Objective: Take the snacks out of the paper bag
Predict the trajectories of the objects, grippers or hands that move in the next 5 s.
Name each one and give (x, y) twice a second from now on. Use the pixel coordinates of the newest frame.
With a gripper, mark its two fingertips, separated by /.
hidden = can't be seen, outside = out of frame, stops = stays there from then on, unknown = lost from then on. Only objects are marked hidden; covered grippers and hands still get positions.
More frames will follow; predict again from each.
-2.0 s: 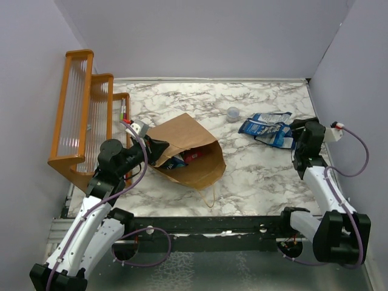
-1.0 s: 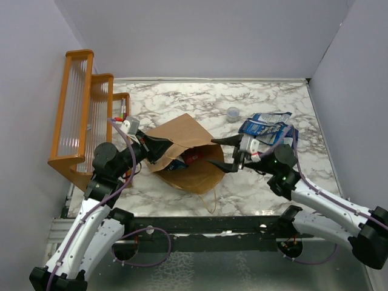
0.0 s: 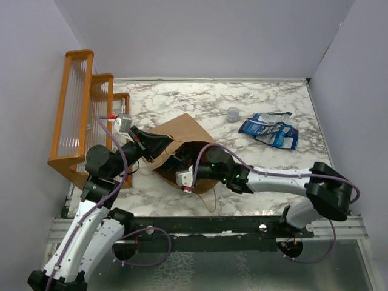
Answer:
dark blue and green snack bag: (175, 159) hidden hidden (175, 160) (185, 165) (206, 161) (234, 135) (261, 98) (257, 119) (258, 128) (256, 140)
robot's left gripper: (173, 136)/(173, 136) (172, 136)/(172, 136) (172, 137)/(172, 137) (172, 139)/(172, 139) (170, 138)/(170, 138) (164, 131)/(164, 131) (160, 133)/(160, 133) (159, 135)/(159, 135) stops
robot's right gripper: (177, 172)/(175, 156) (166, 163)/(165, 148) (165, 158)/(165, 157) (175, 156)/(175, 156) (187, 159)/(187, 159) (212, 168)/(212, 168) (233, 116)/(233, 116) (266, 96)/(266, 96) (268, 122)/(268, 122) (269, 133)/(273, 136) (273, 109)/(286, 122)

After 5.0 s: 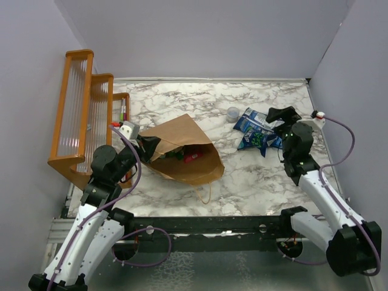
brown paper bag: (184, 152) (185, 154) (183, 155) (181, 155) (179, 156) (176, 158) (176, 158) (177, 156) (178, 153) (179, 155) (181, 155)
red snack packet: (192, 154) (192, 155) (192, 156) (191, 157) hidden hidden hidden hidden hidden hidden (187, 162)
robot's left gripper: (159, 137)/(159, 137) (173, 142)/(173, 142) (175, 142)/(175, 142) (177, 143)/(177, 143) (178, 150)/(178, 150) (178, 154)/(178, 154) (177, 156)/(177, 156) (178, 156)/(178, 156) (176, 152)/(176, 152) (173, 145)/(173, 145) (169, 139)/(169, 139)
robot's right gripper: (273, 108)/(286, 122) (245, 118)/(258, 118) (206, 176)/(209, 150) (191, 187)/(191, 169) (193, 176)/(191, 165) (193, 172)/(190, 161) (190, 165)/(188, 155) (189, 157)/(189, 153) (189, 151)/(189, 150) (191, 156)/(191, 156) (192, 166)/(192, 166)

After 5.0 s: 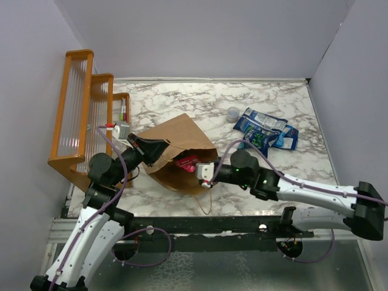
brown paper bag: (181, 155) (181, 155) (181, 155) (181, 155) (181, 155) (181, 155) (181, 155) (179, 154) (178, 153) (177, 152) (174, 148)
red snack packet: (187, 162) (215, 133) (234, 107) (256, 116) (263, 119) stops
robot's left gripper: (169, 140)/(169, 140) (168, 140)/(168, 140) (168, 140)/(168, 140) (169, 140)/(169, 140) (171, 142)/(171, 142) (171, 143)/(171, 143) (173, 144)/(173, 144) (175, 147)/(175, 147) (176, 150)/(176, 150) stops
robot's right gripper: (192, 166)/(192, 166) (214, 159)/(214, 158) (235, 113)/(236, 113) (265, 118)/(265, 118) (266, 120)/(271, 123) (241, 120)/(249, 118) (198, 177)/(198, 163) (184, 180)/(183, 171) (176, 162)/(176, 154) (172, 156)/(173, 144) (168, 151)/(169, 138)

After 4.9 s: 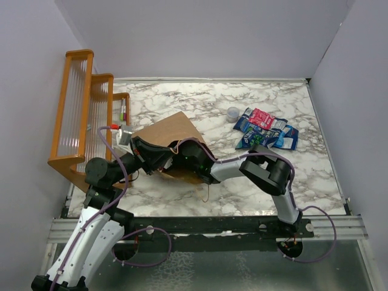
brown paper bag: (175, 149) (174, 145) (176, 148) (178, 151) (178, 151) (180, 150) (180, 150) (181, 151) stops
green and yellow snack bag: hidden hidden hidden (175, 154) (187, 168) (205, 173) (238, 132) (260, 112) (259, 122) (254, 124) (255, 124)
robot's left gripper: (177, 150)/(177, 150) (177, 151)/(177, 151) (174, 150)/(174, 150) (170, 146)/(170, 146) (168, 144)/(168, 144) (166, 142)/(166, 142) (166, 143)/(166, 143) (170, 145)/(170, 145) (175, 154)/(175, 154) (174, 155)/(174, 155) (171, 153)/(171, 153)
robot's right gripper: (168, 152)/(169, 138) (169, 142)/(169, 138) (177, 143)/(177, 142) (183, 157)/(184, 156) (190, 168)/(190, 167) (209, 180)/(209, 179) (240, 110)/(241, 110) (262, 101)/(262, 101) (262, 116)/(266, 117) (250, 110)/(261, 111) (210, 140)/(217, 129)

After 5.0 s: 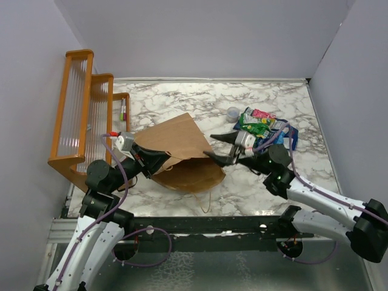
brown paper bag: (181, 153) (180, 153) (178, 153) (174, 155) (172, 159) (170, 156) (167, 152) (168, 152) (168, 154) stops
robot's left gripper: (171, 152)/(171, 152) (168, 149)/(168, 149) (172, 152)/(172, 152) (173, 151)/(173, 151) (171, 153)/(171, 153) (172, 153)/(172, 153) (172, 150)/(172, 150) (168, 141)/(168, 141) (168, 136)/(168, 136) (171, 143)/(171, 143) (171, 146)/(171, 146)
robot's right gripper: (205, 149)/(211, 135) (186, 187)/(186, 179) (180, 174)/(179, 169) (167, 180)/(167, 174) (170, 169)/(172, 161) (161, 164)/(164, 152) (158, 160)/(161, 144) (170, 168)/(169, 153) (164, 165)/(161, 152) (153, 159)/(148, 143) (155, 154)/(152, 145)

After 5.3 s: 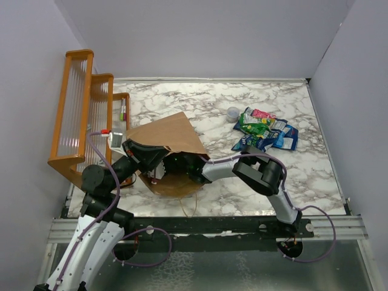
dark blue and green snack bag: (254, 144) (254, 144) (254, 144) (256, 146) (257, 149) (259, 152) stops
teal snack bag: hidden (160, 160) (183, 168) (210, 160) (236, 151) (258, 144) stops
robot's left gripper: (170, 146)/(170, 146) (164, 141)/(164, 141) (161, 138)/(161, 138) (161, 139)/(161, 139) (167, 145)/(167, 145) (168, 153)/(168, 153) (169, 155)/(169, 155) (167, 150)/(167, 150) (167, 148)/(167, 148) stops
robot's right gripper: (158, 153)/(158, 150) (166, 162)/(166, 158) (192, 173)/(192, 168) (218, 129)/(222, 125) (252, 133)/(256, 133) (259, 143)/(268, 148) (238, 129)/(257, 125) (196, 199)/(194, 177) (176, 180)/(174, 169) (166, 164)/(165, 155) (168, 157)/(167, 148)

